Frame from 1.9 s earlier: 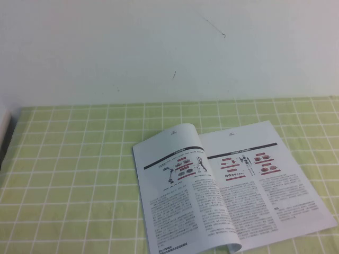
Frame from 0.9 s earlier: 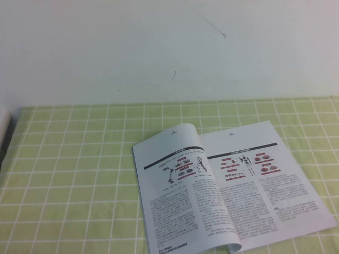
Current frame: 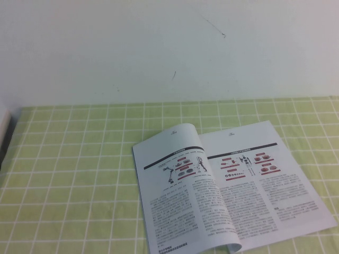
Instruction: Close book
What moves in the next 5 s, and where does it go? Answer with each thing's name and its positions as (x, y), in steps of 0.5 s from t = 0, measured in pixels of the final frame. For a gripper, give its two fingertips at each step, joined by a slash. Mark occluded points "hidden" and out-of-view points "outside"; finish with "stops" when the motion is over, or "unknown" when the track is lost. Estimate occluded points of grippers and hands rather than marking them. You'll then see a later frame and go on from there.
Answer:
magazine: (229, 188) (229, 188) (229, 188) (229, 188) (229, 188) (229, 188) (229, 188) (244, 185) (255, 182) (258, 184) (258, 184)
left gripper: outside outside outside (25, 202)/(27, 215) (103, 179)/(101, 195) (151, 196)/(149, 208) (160, 202)/(158, 212) (200, 190)/(198, 200) (237, 171)/(236, 181) (252, 149)/(247, 159) (151, 101)/(146, 112)
right gripper: outside outside outside outside outside (289, 201)/(295, 211) (288, 201)/(295, 211) (285, 200)/(291, 210) (288, 182)/(294, 193) (337, 133)/(338, 142) outside

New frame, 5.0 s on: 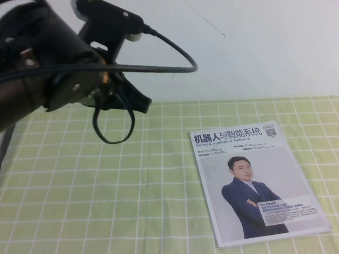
left gripper: (151, 101)/(146, 112) (70, 151)/(90, 186) (63, 160)/(77, 207) (55, 169)/(63, 229) (51, 174)/(55, 241) outside outside outside outside outside outside

